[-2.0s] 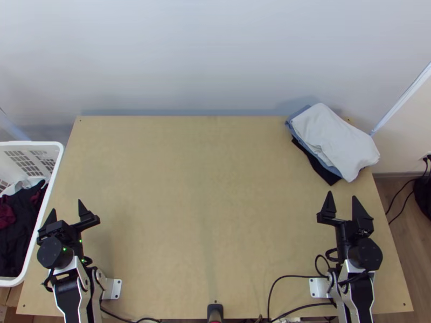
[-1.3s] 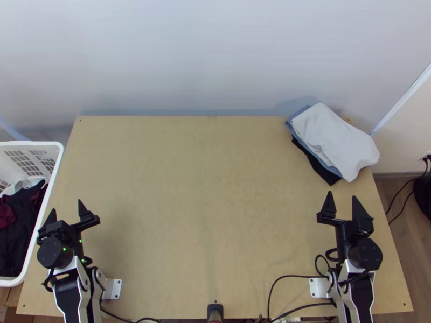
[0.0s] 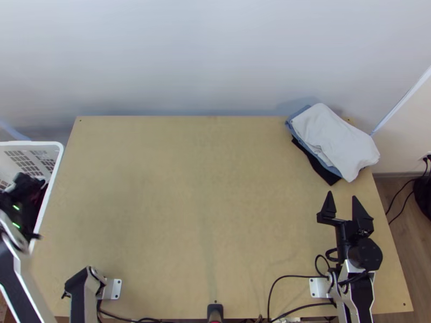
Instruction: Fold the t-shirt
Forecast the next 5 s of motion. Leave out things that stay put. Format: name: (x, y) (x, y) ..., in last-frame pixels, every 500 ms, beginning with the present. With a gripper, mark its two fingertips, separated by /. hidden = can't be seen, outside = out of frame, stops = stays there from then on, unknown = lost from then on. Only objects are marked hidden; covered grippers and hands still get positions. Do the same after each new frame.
black t-shirt: (16, 225) (16, 225) (16, 225) (16, 225) (16, 225) (15, 224) (11, 216) (8, 215) (18, 205) (83, 159) (151, 162)
robot's left gripper: (9, 178)/(9, 178) outside (21, 215)/(21, 215) (27, 218)/(27, 218) (32, 223)/(32, 223) (11, 216)/(11, 216) outside outside outside (20, 71)/(62, 66) (162, 98)/(198, 112)

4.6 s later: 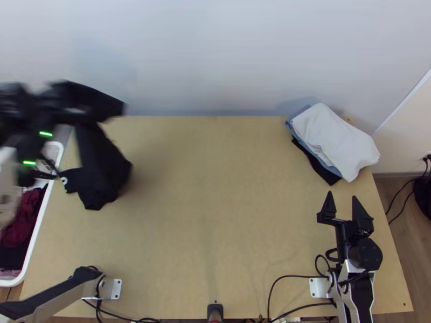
black t-shirt: (96, 149) (165, 165) (273, 137) (248, 158) (199, 184) (196, 185) (192, 185) stops
robot's left gripper: (55, 81)/(96, 81) (186, 103)/(221, 119) (271, 44)/(328, 65) (153, 121)/(153, 121) (119, 178)/(119, 178) (102, 183)/(102, 183) (97, 180)/(97, 180) (93, 185)/(93, 185) (91, 183)/(91, 183) (96, 187)/(96, 187) (97, 186)/(97, 186)
robot's right gripper: (343, 193)/(343, 193) (343, 193)/(343, 193) (343, 193)/(343, 193) (343, 193)/(343, 193) (343, 193)/(343, 193) (343, 193)/(343, 193) (342, 193)/(342, 193) (326, 193)/(326, 193) (317, 196)/(317, 196) (293, 157)/(293, 157) (259, 158)/(259, 158)

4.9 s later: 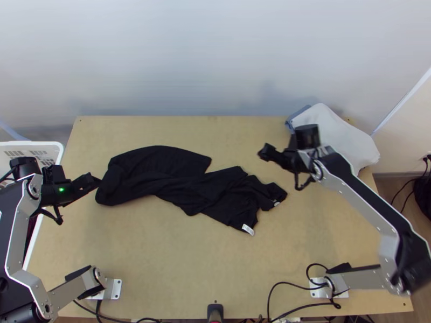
black t-shirt: (189, 185) (189, 185) (189, 185) (189, 185) (190, 184) (191, 183) (192, 182) (192, 182) (188, 169) (176, 138) (164, 107)
robot's left gripper: (97, 186)/(97, 186) (101, 185)/(101, 185) (102, 184)/(102, 184) (102, 184)/(102, 184) (103, 184)/(103, 184) (104, 205)/(104, 205) (109, 205)/(109, 205) (113, 196)/(113, 196) (102, 156)/(102, 156) (70, 107)/(70, 107) (33, 50)/(33, 50)
robot's right gripper: (264, 156)/(264, 156) (251, 164)/(251, 164) (245, 170)/(245, 170) (242, 172)/(242, 172) (240, 161)/(240, 161) (243, 139)/(243, 139) (243, 140)/(243, 140) (244, 144)/(244, 144) (253, 133)/(253, 133) (272, 67)/(302, 71) (290, 26)/(322, 33)

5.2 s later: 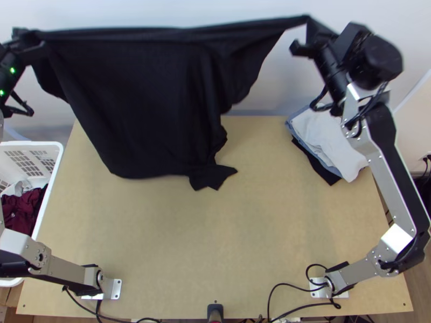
black t-shirt: (159, 94) (170, 105) (182, 159) (178, 167) (177, 167) (177, 167) (177, 167) (177, 167) (177, 167) (177, 167) (177, 150)
robot's left gripper: (25, 28)/(25, 28) (55, 70)/(55, 70) (95, 160)/(95, 160) (99, 165)/(99, 165) (101, 165)/(101, 165) (103, 166)/(103, 166) (104, 166)/(104, 166) (104, 166)/(104, 166) (104, 166)/(104, 166) (104, 165)/(104, 165) (100, 153)/(100, 153)
robot's right gripper: (298, 1)/(332, 9) (288, 39)/(323, 42) (270, 136)/(298, 134) (225, 167)/(248, 164) (236, 143)/(236, 143) (257, 159)/(257, 159) (254, 200)/(254, 200) (249, 198)/(249, 198) (243, 193)/(243, 193) (239, 191)/(239, 191) (249, 156)/(249, 156)

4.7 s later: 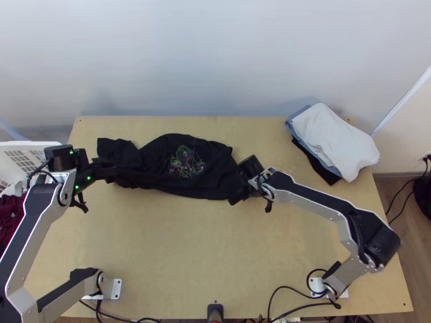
black t-shirt: (177, 167) (177, 139) (177, 111) (176, 85) (189, 72) (188, 155) (191, 204) (193, 202) (186, 172) stops
robot's left gripper: (104, 163)/(104, 163) (87, 125)/(87, 125) (74, 66)/(74, 66) (54, 20)/(54, 20) outside outside (72, 143)/(72, 143) (105, 144)/(105, 144) (108, 114)/(108, 114) (115, 112)/(115, 112) (101, 105)/(101, 105)
robot's right gripper: (240, 186)/(240, 186) (257, 133)/(257, 133) (281, 69)/(281, 69) (299, 29)/(299, 29) (404, 20)/(404, 20) (426, 82)/(426, 82) (327, 114)/(327, 114) (293, 119)/(293, 119) (276, 94)/(276, 94) (278, 89)/(278, 89) (295, 97)/(295, 97)

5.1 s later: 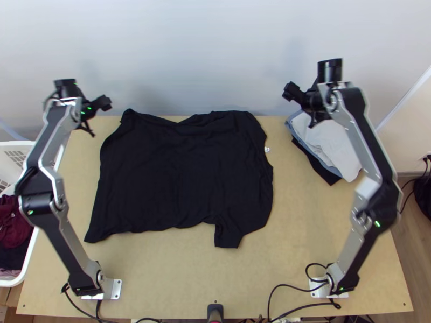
black t-shirt: (183, 174) (183, 174) (183, 174) (183, 174) (183, 174) (183, 174) (183, 174) (183, 174) (183, 174) (188, 165) (190, 139)
robot's left gripper: (97, 104)/(97, 104) (71, 111)/(71, 111) (68, 132)/(68, 132) (62, 139)/(62, 139) (58, 143)/(58, 143) (70, 197)/(70, 197) (80, 223)/(80, 223) (86, 235)/(86, 235) (91, 235)/(91, 235) (75, 175)/(75, 175) (74, 119)/(74, 119)
robot's right gripper: (292, 101)/(292, 101) (287, 179)/(287, 179) (280, 199)/(280, 199) (274, 201)/(274, 201) (270, 201)/(270, 201) (266, 201)/(266, 201) (266, 201)/(266, 201) (266, 201)/(266, 201) (266, 200)/(266, 200) (275, 182)/(275, 182) (300, 123)/(300, 123)

